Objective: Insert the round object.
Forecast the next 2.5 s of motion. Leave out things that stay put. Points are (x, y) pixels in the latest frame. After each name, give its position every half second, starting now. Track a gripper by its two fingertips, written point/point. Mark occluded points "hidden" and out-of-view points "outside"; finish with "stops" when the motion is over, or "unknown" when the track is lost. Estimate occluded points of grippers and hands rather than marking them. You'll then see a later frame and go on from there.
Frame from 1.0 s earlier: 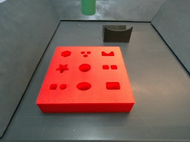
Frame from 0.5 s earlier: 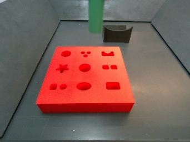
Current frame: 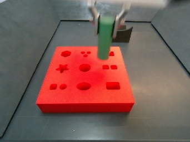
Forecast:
green cylinder: (105, 38) (100, 41) (95, 44) (92, 48) (89, 51) (87, 54)
robot gripper: (97, 34)/(114, 37) (93, 37)/(108, 40) (88, 39)/(103, 43) (85, 42)/(99, 46) (82, 46)/(96, 49) (80, 49)/(93, 52)

